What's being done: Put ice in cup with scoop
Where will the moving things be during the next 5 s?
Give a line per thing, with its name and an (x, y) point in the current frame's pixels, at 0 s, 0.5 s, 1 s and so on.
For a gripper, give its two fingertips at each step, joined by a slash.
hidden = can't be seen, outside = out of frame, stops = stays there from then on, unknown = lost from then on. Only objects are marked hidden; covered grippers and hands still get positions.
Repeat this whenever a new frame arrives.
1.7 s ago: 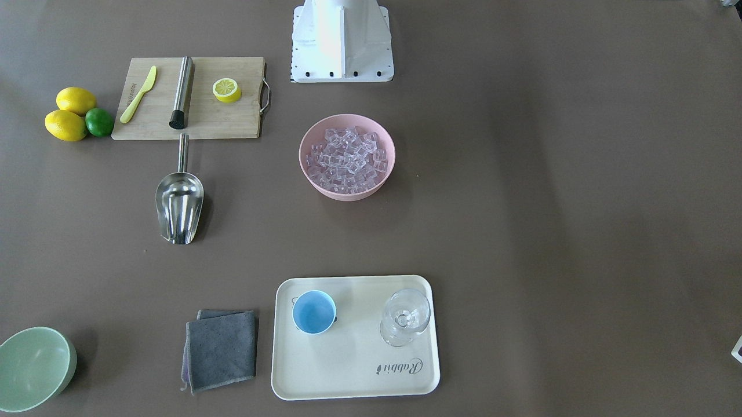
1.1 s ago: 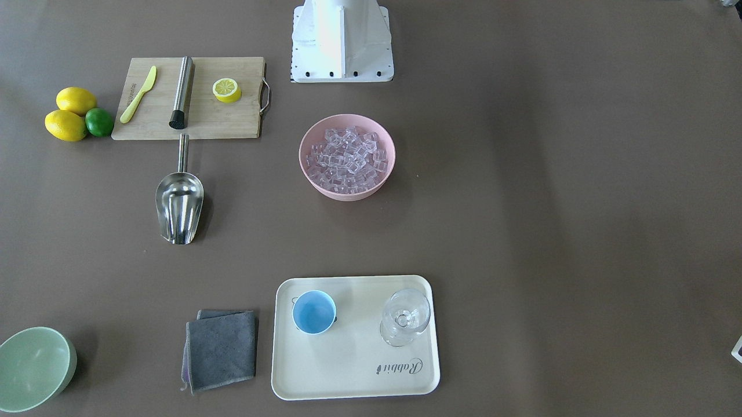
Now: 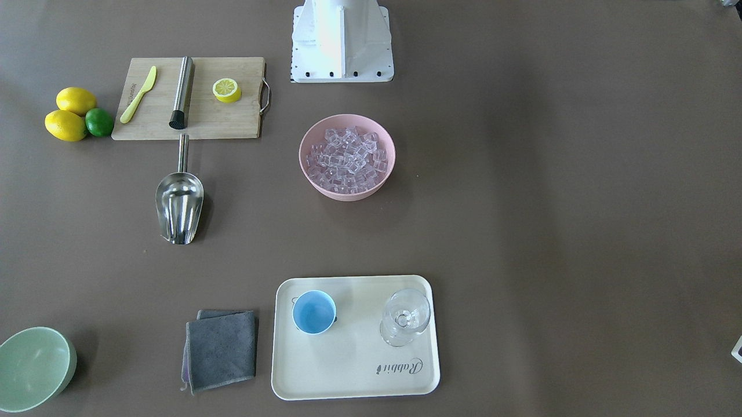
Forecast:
robot's left gripper: outside outside outside/(709, 154) (708, 202)/(666, 172) (639, 207)/(608, 174) (579, 200)/(559, 166) (542, 193)/(528, 159) (492, 181)/(486, 148) (463, 172)/(462, 140) (448, 172)/(448, 140) (436, 176)/(434, 144)
robot's right gripper: outside outside (116, 149)/(67, 157) (193, 142)/(150, 149) (195, 148)/(153, 150) (197, 150)/(156, 149) (199, 148)/(159, 147) (202, 147)/(163, 146) (199, 148)/(169, 147) (198, 148)/(172, 148) (190, 149)/(181, 149)

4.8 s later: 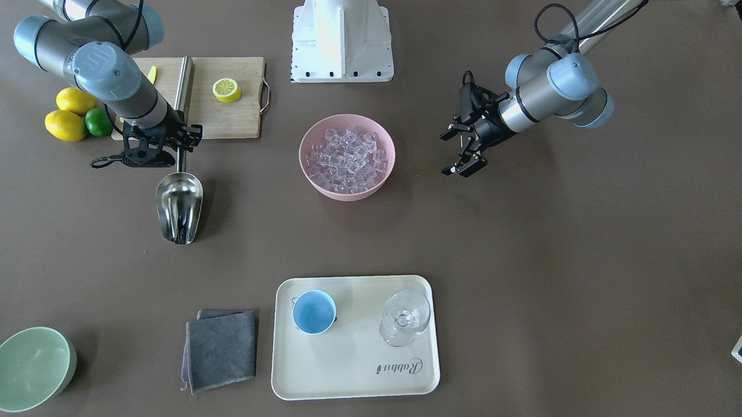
metal scoop: (180, 200) (173, 201) (167, 202) (160, 200) (164, 186) (203, 155) (241, 124) (266, 105) (280, 96) (291, 91) (297, 96)
robot's left gripper: (441, 175)/(439, 142) (429, 177)/(427, 145) (420, 175)/(416, 144) (419, 174)/(413, 143) (409, 170)/(402, 138) (401, 166)/(395, 134) (402, 171)/(394, 140) (401, 175)/(391, 143) stops
robot's right gripper: (192, 148)/(178, 148) (191, 147)/(182, 147) (180, 142)/(170, 143) (150, 156)/(139, 160) (132, 143)/(122, 149) (129, 116)/(119, 121) (181, 83)/(171, 89) (226, 44)/(218, 51) (233, 42)/(226, 48) (234, 37)/(228, 44) (247, 40)/(241, 48)

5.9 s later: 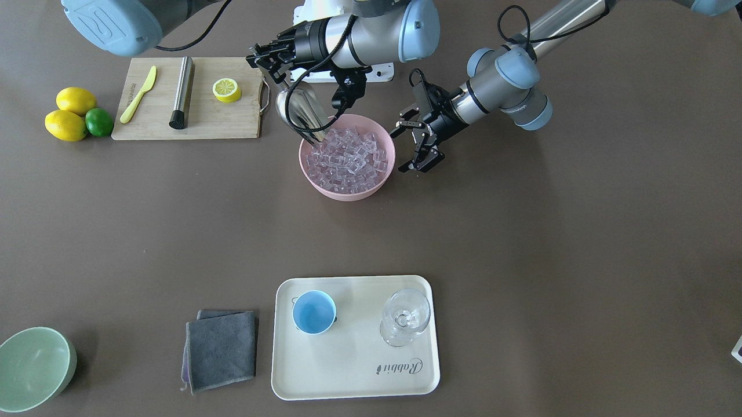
metal scoop: (303, 109) (310, 116) (317, 124) (324, 131) (326, 135) stops
clear ice cube: (372, 155) (374, 155) (376, 154) (378, 153) (382, 152) (385, 150) (387, 148) (396, 167) (408, 200) (417, 210) (421, 211)
clear ice cube: (369, 146) (370, 146) (371, 145) (374, 144) (377, 142) (379, 140) (381, 139) (383, 137) (384, 136) (389, 136) (393, 139)
cluster of clear ice cubes: (342, 155) (343, 156) (345, 157) (347, 158) (351, 158) (353, 157) (355, 155) (356, 153) (357, 151) (357, 147) (356, 144)
robot's right gripper: (255, 55)/(249, 62) (262, 63)/(257, 70) (268, 73)/(263, 81) (274, 85)/(269, 92) (277, 98)/(273, 105) (267, 103)/(263, 110) (263, 108)/(260, 116) (271, 115)/(267, 122) (270, 122)/(267, 130) stops

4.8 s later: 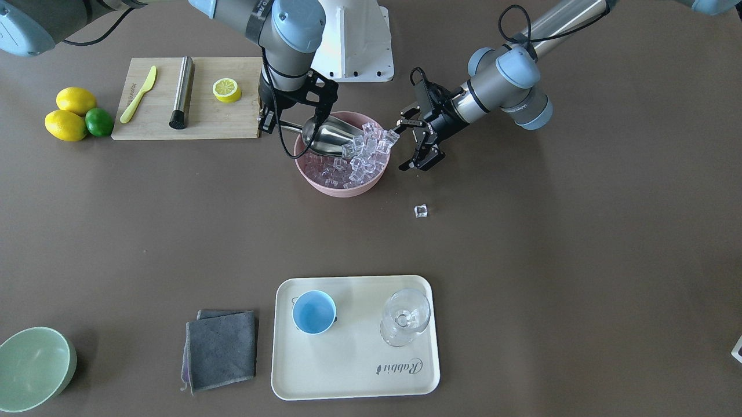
metal scoop: (332, 137) (332, 134) (332, 131) (332, 128) (329, 126) (321, 129) (301, 142) (271, 160) (262, 172) (259, 181) (260, 192)
clear ice cube: (392, 137) (395, 141) (398, 146) stops
cluster of clear ice cubes: (357, 145) (353, 142) (349, 140) (346, 138) (344, 136) (335, 140) (313, 154) (281, 176) (270, 188) (265, 197) (265, 208)
robot's left gripper: (397, 172)/(387, 140) (397, 171)/(387, 139) (397, 171)/(387, 139) (397, 170)/(387, 138) (398, 169)/(389, 136) (401, 167)/(391, 135) (403, 167)/(393, 135) (418, 167)/(407, 135) (457, 174)/(442, 143) (516, 166)/(499, 134) (585, 176)/(562, 144)
robot's right gripper: (270, 123)/(267, 130) (271, 124)/(269, 132) (273, 123)/(271, 131) (273, 120)/(271, 128) (272, 118)/(270, 126) (266, 119)/(262, 127) (258, 126)/(253, 133) (252, 125)/(243, 130) (244, 115)/(234, 118) (243, 118)/(233, 120) (261, 130)/(250, 131)

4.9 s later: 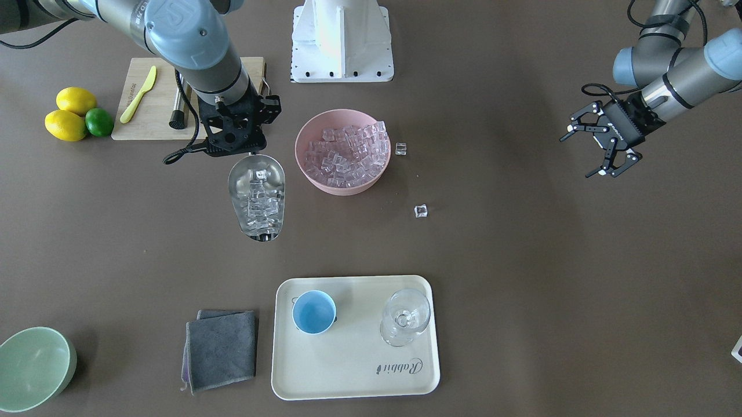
metal scoop: (256, 189) (290, 219) (300, 230) (309, 240) (316, 245) (318, 240) (317, 236) (315, 232) (314, 232) (303, 225) (267, 210)
cluster of clear ice cubes: (261, 205) (293, 233) (302, 248) (309, 262) (315, 271) (318, 269) (317, 284) (315, 309) (314, 315) stops
robot's left gripper: (578, 175)/(555, 142) (634, 171)/(606, 143) (695, 166)/(664, 139) outside/(718, 130) outside/(735, 124) outside outside outside outside outside outside/(729, 133)
robot's right gripper: (258, 128)/(247, 130) (292, 149)/(281, 150) (320, 168)/(308, 168) (328, 173)/(316, 173) (330, 169)/(319, 168) (335, 163)/(324, 162) (336, 160)/(325, 159) (333, 156)/(322, 154) (333, 155)/(322, 154) (330, 152)/(319, 151) (281, 135)/(270, 136)

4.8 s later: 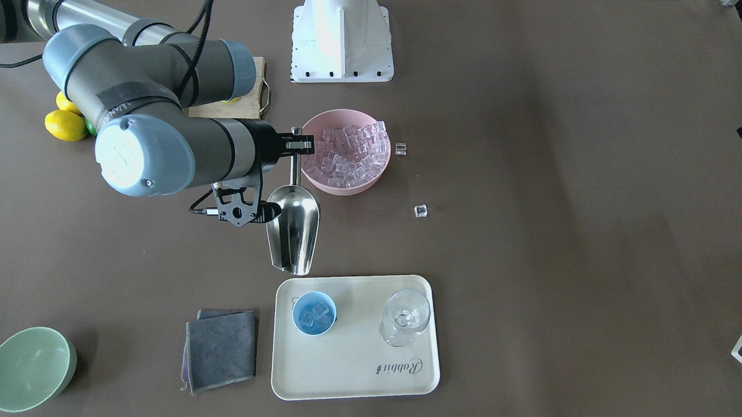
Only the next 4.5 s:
metal scoop: (293, 219) (223, 196) (184, 191) (166, 189) (169, 195) (171, 199) stops
robot's left gripper: outside/(734, 135) outside/(728, 123) outside/(728, 114) outside/(728, 109) outside/(730, 110) outside/(734, 110) stops
robot's right gripper: (306, 141)/(295, 142) (236, 128)/(225, 129) (195, 129)/(185, 130) (172, 130)/(162, 130) (176, 140)/(166, 140) (183, 144)/(173, 144) (194, 139)/(162, 142) (171, 135)/(124, 140) (74, 143)/(19, 148) outside

